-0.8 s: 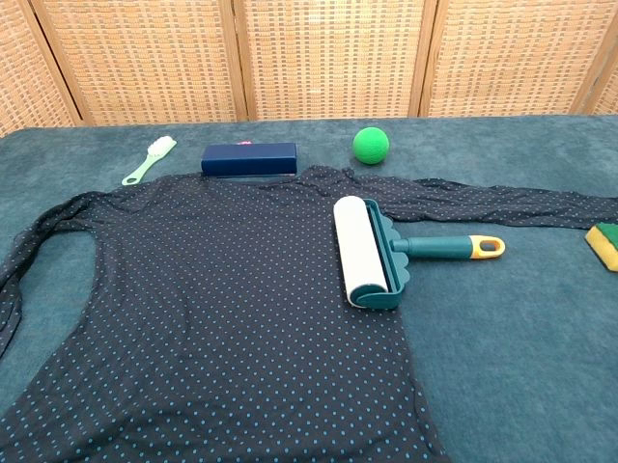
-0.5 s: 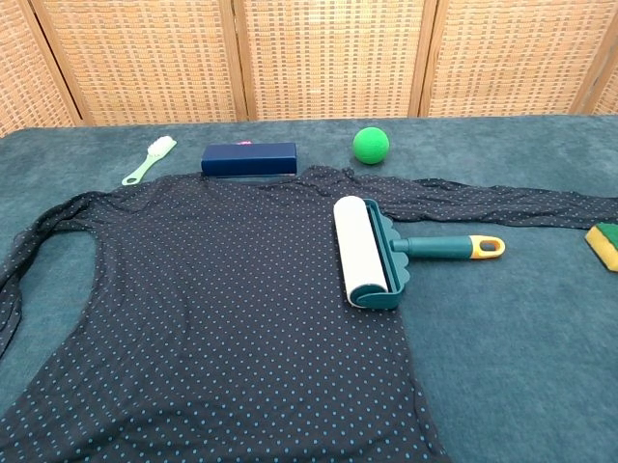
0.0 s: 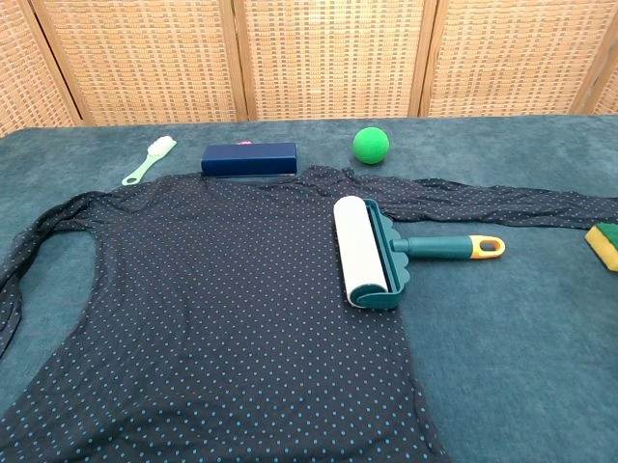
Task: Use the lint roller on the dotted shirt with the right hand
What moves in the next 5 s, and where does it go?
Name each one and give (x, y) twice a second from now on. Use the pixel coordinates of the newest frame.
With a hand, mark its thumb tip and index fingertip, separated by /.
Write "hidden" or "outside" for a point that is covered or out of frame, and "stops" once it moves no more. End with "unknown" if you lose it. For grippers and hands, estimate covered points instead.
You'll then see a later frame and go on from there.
teal lint roller with white roll: (394, 251) (394, 251) (394, 251) (394, 251) (393, 251) (392, 239) (400, 207) (403, 192) (362, 213) (309, 251) (295, 259)
right robot hand: outside (536, 220)/(483, 151) (453, 249)/(424, 207) (440, 259)/(414, 231) (434, 262)/(412, 237) (431, 242)/(408, 220) (438, 193)/(416, 178) (431, 169)/(413, 156) (384, 185)/(368, 170) (330, 211)/(314, 195) (315, 215)/(299, 200)

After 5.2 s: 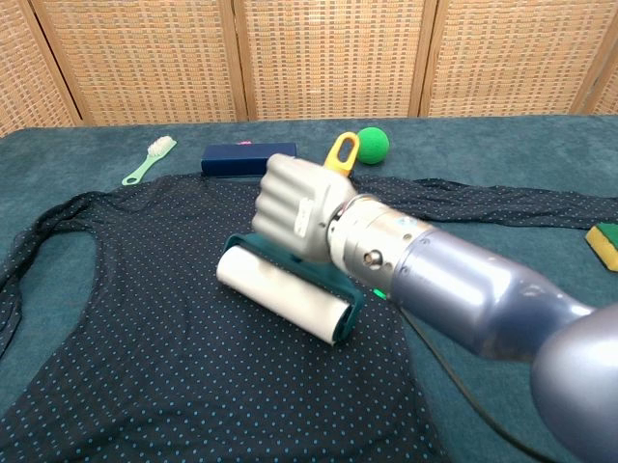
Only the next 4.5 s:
teal lint roller with white roll: (300, 254) (401, 191) (344, 228) (291, 285) (300, 284) (367, 218) (398, 209) (390, 225) stops
right robot hand: (320, 211)/(304, 196) (419, 157)/(405, 144) (361, 188)/(346, 175) (305, 217)/(289, 207) (315, 218)/(299, 208) (388, 168)/(372, 154) (426, 162)/(409, 148) (468, 183)/(391, 135) (521, 183)/(436, 101) outside

